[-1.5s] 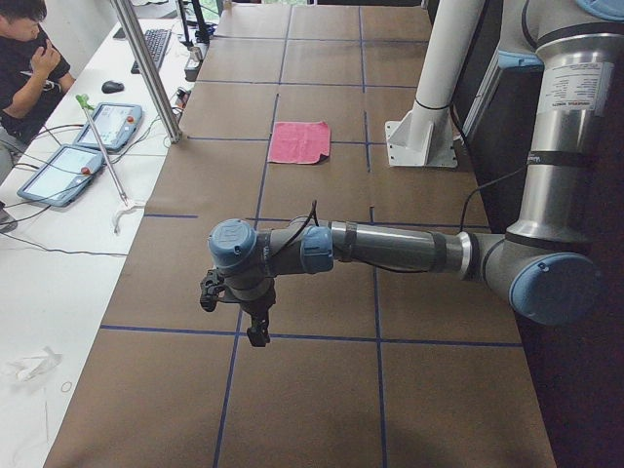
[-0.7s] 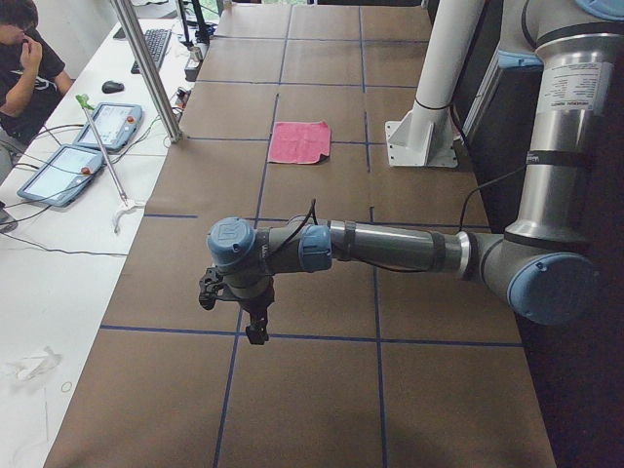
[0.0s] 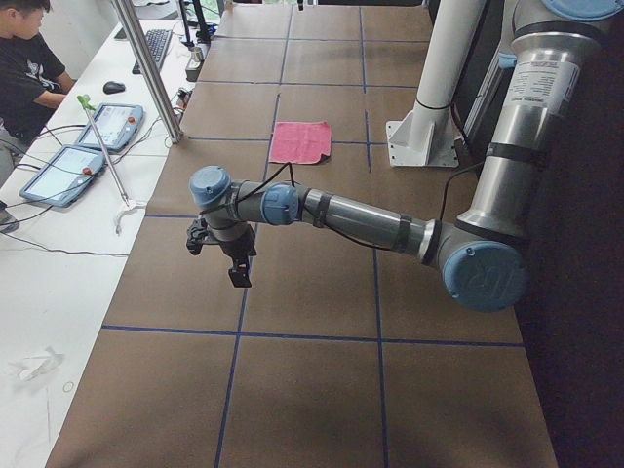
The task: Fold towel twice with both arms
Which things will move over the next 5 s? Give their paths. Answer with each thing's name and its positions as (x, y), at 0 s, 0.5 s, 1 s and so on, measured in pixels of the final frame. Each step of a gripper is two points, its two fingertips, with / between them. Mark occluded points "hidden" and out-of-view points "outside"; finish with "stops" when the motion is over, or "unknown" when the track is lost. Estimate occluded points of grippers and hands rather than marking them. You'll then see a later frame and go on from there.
robot's left gripper: (249, 295)/(254, 265) (252, 233)/(254, 210) (270, 192)/(267, 173) (287, 173)/(280, 157) (310, 159)/(299, 146) (320, 155)/(308, 143) (326, 155)/(313, 144) (331, 158)/(318, 146) (330, 163)/(318, 151) stops
robot's right gripper: (303, 9)/(303, 0) (290, 28)/(292, 18) (292, 51)/(297, 41) (308, 74)/(317, 64) (320, 92)/(329, 82) (319, 102)/(329, 91) (312, 112)/(323, 102) (310, 118)/(321, 107) stops

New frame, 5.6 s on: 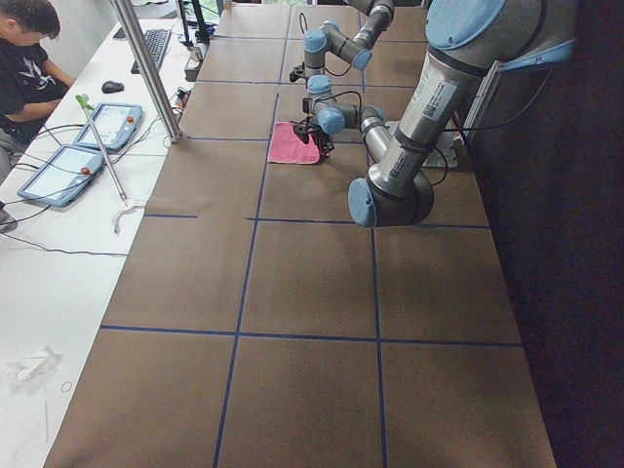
pink and grey towel: (298, 142) (298, 142) (298, 142) (297, 142) (297, 142) (297, 142) (297, 142) (297, 142) (301, 142) (305, 141) (312, 141)
robot's left gripper: (324, 159)/(322, 156) (323, 158)/(323, 158) (321, 158)/(321, 158) (321, 158)/(321, 158) (321, 158)/(321, 157) (321, 157)/(321, 157) (321, 157)/(321, 157) (319, 155)/(319, 155) (321, 152)/(321, 152) (328, 149)/(328, 148) (335, 149)/(335, 149)
robot's right gripper: (310, 119)/(321, 109) (310, 120)/(321, 109) (312, 128)/(324, 118) (315, 130)/(327, 120) (316, 129)/(328, 120) (319, 129)/(327, 124) (324, 127)/(324, 127) (325, 126)/(325, 126) (329, 120)/(329, 120) (333, 119)/(333, 119) (341, 118)/(341, 118)

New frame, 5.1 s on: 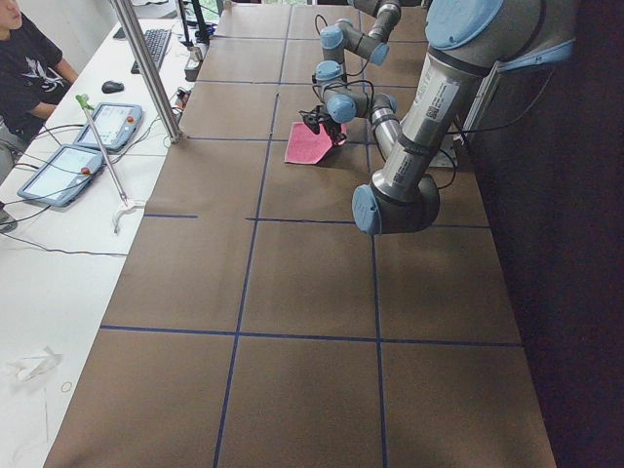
robot's left gripper: (335, 148)/(335, 148) (337, 148)/(337, 148) (336, 147)/(336, 147) (332, 149)/(332, 148) (324, 149)/(324, 148) (319, 149)/(319, 149) (312, 150)/(312, 150) (306, 152)/(306, 152) (301, 151)/(301, 151) (297, 151)/(297, 151) (290, 156)/(286, 150)
robot's right gripper: (341, 118)/(342, 118) (342, 118)/(342, 118) (337, 117)/(337, 117) (330, 117)/(330, 117) (324, 118)/(325, 118) (317, 120)/(317, 120) (311, 121)/(312, 120) (308, 119)/(308, 119) (305, 119)/(305, 119) (300, 121)/(300, 120) (291, 120)/(299, 116)

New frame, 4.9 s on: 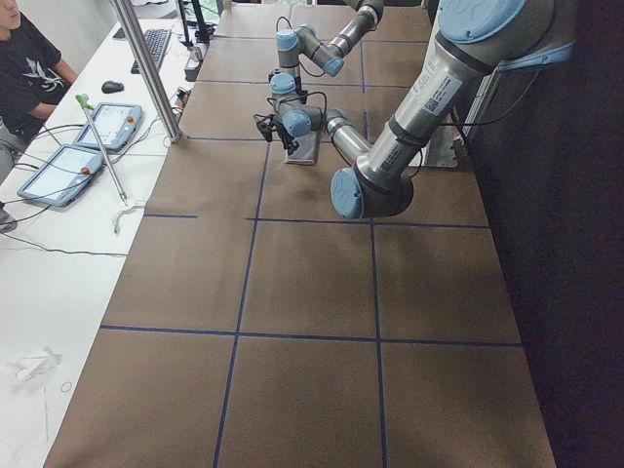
robot's left gripper: (291, 155)/(288, 151) (277, 159)/(269, 143) (267, 161)/(262, 143) (272, 161)/(271, 142) (280, 162)/(280, 143) (297, 167)/(295, 149) (307, 169)/(304, 151) (312, 172)/(309, 154) (312, 171)/(310, 153) (312, 168)/(311, 156) (312, 164)/(311, 159)
robot's right gripper: (293, 121)/(299, 117) (274, 108)/(289, 100) (261, 86)/(275, 79) (262, 66)/(273, 60) (268, 48)/(276, 41) (285, 28)/(290, 20) (302, 13)/(304, 5) (306, 7)/outside stops

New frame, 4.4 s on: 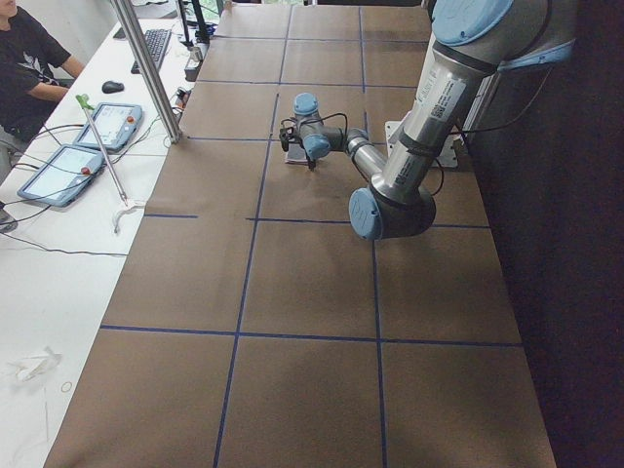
pink and grey towel: (303, 143) (303, 143) (303, 142) (303, 140) (302, 136) stops
robot's left gripper: (312, 169)/(310, 155) (312, 164)/(311, 158) (312, 161)/(312, 160) (312, 147)/(312, 147) (308, 130)/(308, 130) (308, 124)/(308, 123) (311, 118)/(311, 118) (313, 118)/(314, 117) (309, 117)/(315, 108) (297, 112)/(305, 97) (281, 134)/(288, 116)

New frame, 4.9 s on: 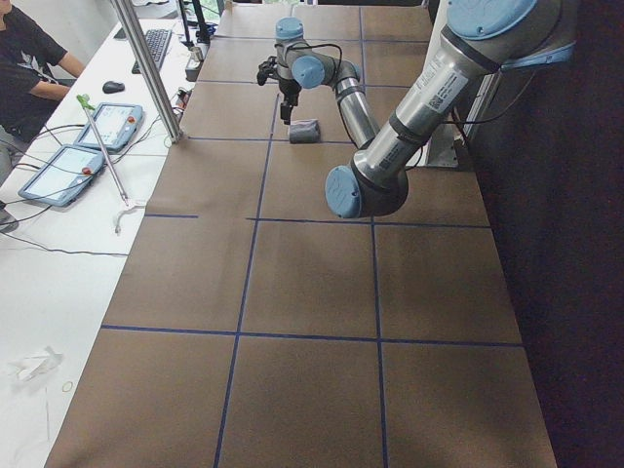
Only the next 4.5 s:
robot's left gripper: (283, 130)/(291, 112) (255, 179)/(265, 158) (235, 261)/(247, 233) (228, 335)/(241, 302) (242, 368)/(253, 331) (270, 364)/(277, 326) (286, 366)/(292, 328) stops

